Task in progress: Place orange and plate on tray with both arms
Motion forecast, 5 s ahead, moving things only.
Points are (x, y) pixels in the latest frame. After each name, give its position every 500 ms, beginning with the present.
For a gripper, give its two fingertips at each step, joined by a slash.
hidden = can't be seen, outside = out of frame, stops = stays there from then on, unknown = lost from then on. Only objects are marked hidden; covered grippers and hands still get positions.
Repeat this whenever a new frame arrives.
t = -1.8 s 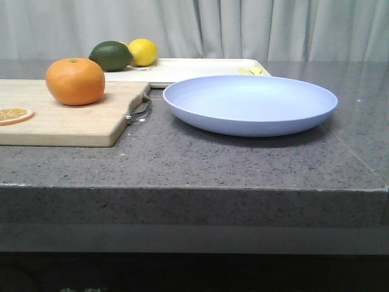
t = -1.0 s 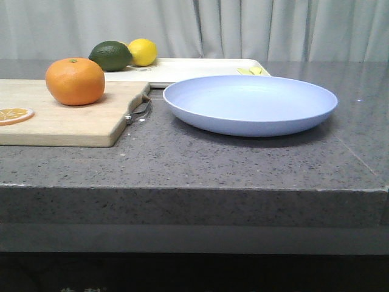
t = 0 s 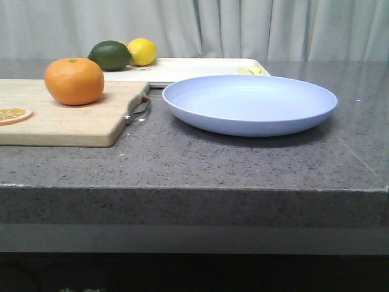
whole orange: (75, 82) (75, 82) (75, 82) (75, 82) (75, 82) (75, 82) (75, 82) (76, 82) (80, 72) (141, 45) (223, 65)
robot's left gripper: outside outside outside outside outside (22, 75)/(75, 73) (96, 107)/(141, 106) (108, 135)/(153, 134) (113, 139)/(148, 139) (172, 92)/(208, 91) (278, 126)/(319, 131)

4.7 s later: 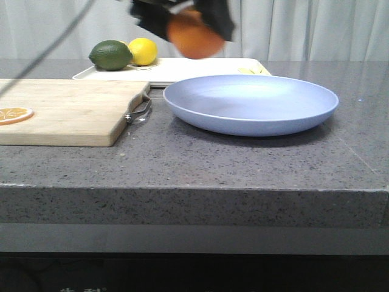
whole orange: (196, 33) (240, 85) (252, 88) stops
robot's left gripper: (236, 90)/(275, 89) (278, 134)/(319, 139) (283, 119)/(340, 127) (278, 61)/(314, 65) (265, 81)/(265, 81) (104, 48)/(104, 48) outside outside stops
robot's right gripper: outside outside outside outside outside outside outside outside outside (342, 9)/outside (313, 76)/(341, 82)

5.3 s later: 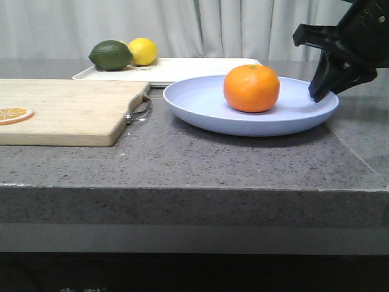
whole orange: (252, 88) (235, 69) (210, 49) (190, 39) (188, 44) (185, 48) (182, 52) (181, 56) stops
light blue plate: (250, 105) (235, 85) (208, 62) (187, 51) (183, 54) (180, 57) (177, 61) (177, 65) stops
robot's right gripper: (318, 88)/(330, 91) (311, 69)/(314, 70) (262, 32)/(265, 34) (242, 47)/(245, 49) (242, 54)/(244, 56) (233, 53)/(235, 55) (231, 57)/(234, 59) (235, 31)/(247, 42) (275, 5)/(275, 5) outside outside

